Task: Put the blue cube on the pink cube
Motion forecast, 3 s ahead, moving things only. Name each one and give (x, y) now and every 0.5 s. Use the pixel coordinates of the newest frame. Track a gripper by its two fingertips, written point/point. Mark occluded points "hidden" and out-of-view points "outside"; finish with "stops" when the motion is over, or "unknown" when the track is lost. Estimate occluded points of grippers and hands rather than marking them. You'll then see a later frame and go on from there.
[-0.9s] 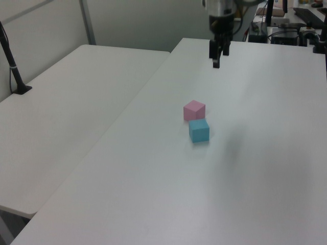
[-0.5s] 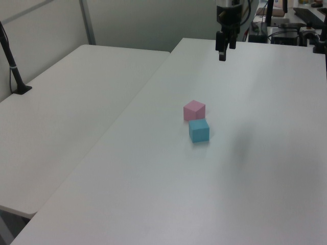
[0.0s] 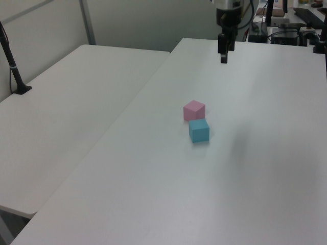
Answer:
blue cube: (199, 131) (199, 131) (199, 130) (201, 119) (201, 98) (198, 96) (194, 100)
gripper: (231, 52)/(224, 63) (213, 91)/(211, 104) (205, 119)/(205, 134) (203, 120)/(202, 130) (208, 94)/(204, 102) (207, 93)/(199, 99) (204, 94)/(194, 103)

